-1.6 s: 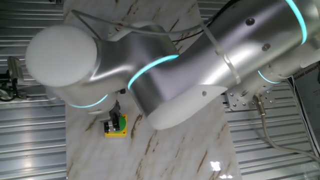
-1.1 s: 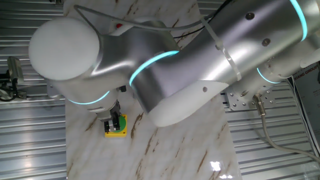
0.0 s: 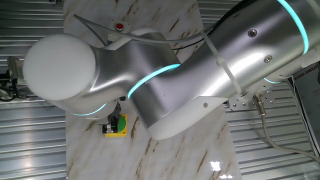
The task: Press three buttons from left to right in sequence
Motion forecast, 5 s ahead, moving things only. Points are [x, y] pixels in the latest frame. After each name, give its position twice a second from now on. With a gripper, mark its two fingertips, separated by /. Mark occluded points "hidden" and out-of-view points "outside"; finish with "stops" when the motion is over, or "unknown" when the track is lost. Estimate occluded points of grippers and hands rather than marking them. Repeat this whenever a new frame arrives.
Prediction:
gripper: [116, 131]/[116, 101] [114, 133]/[115, 103] [112, 136]/[114, 105] [112, 136]/[113, 106] [113, 136]/[114, 106] [113, 137]/[114, 106] [111, 138]/[112, 107] [113, 137]/[114, 107] [113, 137]/[114, 107] [113, 138]/[115, 107] [115, 138]/[117, 107]

